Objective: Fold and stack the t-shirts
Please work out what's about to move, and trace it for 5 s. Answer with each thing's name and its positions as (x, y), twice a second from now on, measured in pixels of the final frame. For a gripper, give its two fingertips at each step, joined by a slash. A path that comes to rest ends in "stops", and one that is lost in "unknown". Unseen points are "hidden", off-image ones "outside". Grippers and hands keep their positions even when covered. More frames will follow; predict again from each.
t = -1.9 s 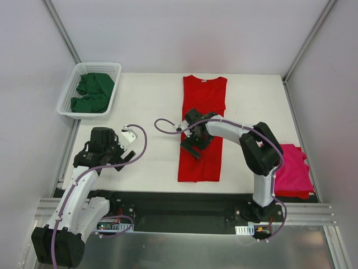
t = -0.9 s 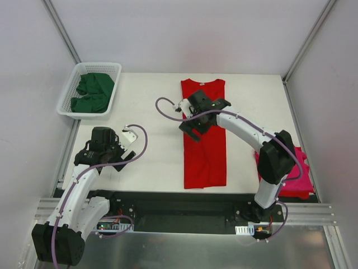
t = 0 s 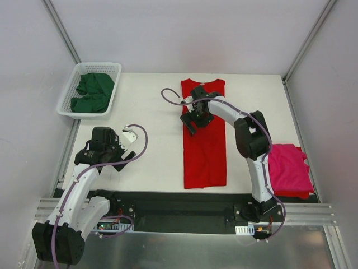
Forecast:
red t-shirt: (205, 134) (200, 134) (190, 135) (189, 135) (189, 135) (189, 134) (189, 130) stops
robot's left gripper: (110, 146)/(124, 162) (110, 146)/(124, 161) (109, 146)/(124, 161) (110, 147)/(124, 162) (110, 147)/(124, 162) (110, 147)/(124, 162) (109, 147)/(124, 162) (119, 121)/(134, 136) (152, 138)/(161, 149) (152, 149)/(157, 147) (153, 161)/(156, 155)
robot's right gripper: (192, 135)/(203, 127) (186, 136)/(198, 128) (173, 137)/(184, 127) (178, 131)/(190, 122) (182, 114)/(194, 104) (182, 116)/(192, 106) (181, 109)/(191, 97) (196, 108)/(209, 96) (209, 147)/(221, 143) (206, 159)/(212, 163) (208, 169)/(214, 169)

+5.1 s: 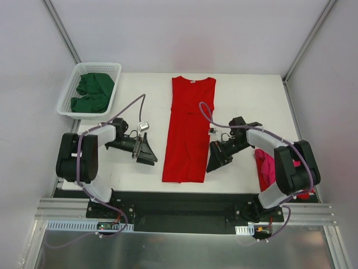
robot's left gripper: (155, 163)/(158, 159) (155, 150)/(163, 152) (117, 117)/(135, 123) (115, 125)/(133, 130) (115, 127)/(133, 130) (115, 133)/(134, 136) (117, 132)/(136, 137) (114, 127)/(132, 130) (116, 129)/(135, 133) stops
robot's right gripper: (207, 171)/(213, 168) (207, 167)/(215, 161) (249, 122)/(268, 117) (249, 125)/(267, 122) (241, 132)/(260, 129) (240, 135)/(258, 133) (241, 139)/(259, 138) (243, 134)/(261, 133) stops

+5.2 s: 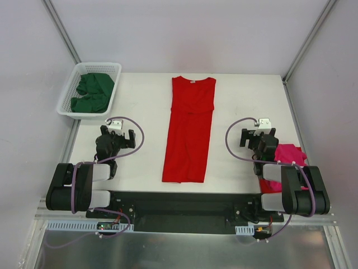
robot's left gripper: (115, 130)/(134, 133) (115, 130)/(134, 133) (113, 130)/(132, 131) (113, 122)/(132, 124) (110, 89)/(134, 96) (124, 105)/(144, 119) (122, 102)/(143, 108) (139, 144)/(157, 141) (155, 160)/(165, 157) (153, 176)/(164, 170) (155, 178)/(165, 171)
robot's right gripper: (243, 133)/(261, 133) (243, 133)/(260, 133) (243, 133)/(261, 133) (238, 129)/(257, 127) (223, 108)/(244, 99) (218, 127)/(236, 118) (213, 125)/(230, 119) (207, 154)/(222, 153) (198, 164)/(207, 168) (204, 174)/(213, 178) (194, 173)/(203, 177)

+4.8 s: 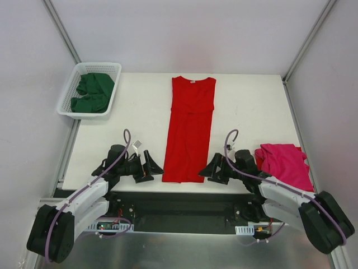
robot's left gripper: (154, 177)/(164, 171) (162, 177)/(173, 172) (165, 176)/(176, 171) (163, 175)/(173, 171) (163, 175)/(174, 171) (163, 175)/(174, 171) (164, 176)/(174, 172) (166, 176)/(176, 172) (175, 178)/(186, 176) (170, 182)/(181, 181) (168, 188)/(180, 187)
robot's right gripper: (198, 174)/(207, 179) (194, 173)/(203, 177) (190, 174)/(201, 177) (187, 181)/(199, 183) (192, 184)/(203, 185) (196, 180)/(205, 180) (202, 178)/(202, 178) (204, 181)/(204, 181) (210, 184)/(210, 184) stops

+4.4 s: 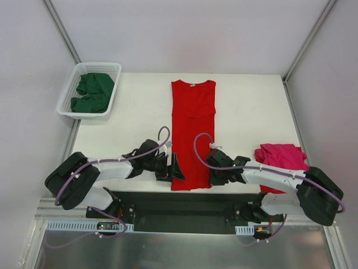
red t-shirt: (193, 135) (193, 135) (193, 135) (193, 135) (193, 135) (193, 136) (192, 138) (192, 140) (191, 141) (191, 143) (191, 145)
robot's left gripper: (172, 181)/(183, 179) (168, 187)/(180, 186) (168, 190)/(179, 188) (169, 191)/(179, 189) (171, 191)/(173, 190) (171, 191)/(172, 190) (164, 193)/(165, 193) (163, 193)/(163, 193) (163, 195)/(164, 195) (167, 200)/(168, 200) (170, 201)/(171, 201)
robot's right gripper: (210, 184)/(210, 184) (210, 184)/(210, 184) (210, 184)/(210, 184) (211, 184)/(211, 184) (210, 184)/(210, 184) (210, 184)/(210, 184) (212, 185)/(212, 185) (210, 188)/(210, 188) (209, 190)/(209, 190) (209, 191)/(209, 191) (210, 194)/(210, 194)

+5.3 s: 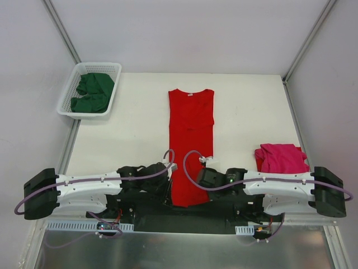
red t-shirt: (191, 147) (191, 146) (191, 143) (191, 138) (191, 135) (192, 134) (192, 133) (192, 132) (192, 130) stops
robot's left gripper: (172, 204)/(172, 205) (172, 201)/(173, 201) (172, 190)/(173, 190) (168, 180)/(169, 180) (169, 172)/(169, 172) (169, 162)/(170, 162) (170, 155)/(170, 156) (171, 149)/(171, 150) (171, 146)/(172, 147) (172, 142)/(173, 142) (172, 141)/(173, 141)
robot's right gripper: (210, 196)/(210, 196) (210, 191)/(210, 191) (213, 186)/(213, 186) (213, 178)/(213, 178) (214, 170)/(214, 170) (214, 165)/(214, 165) (214, 157)/(214, 157) (213, 155)/(213, 155) (213, 150)/(213, 150) (214, 147)/(214, 147) (214, 144)/(214, 144)

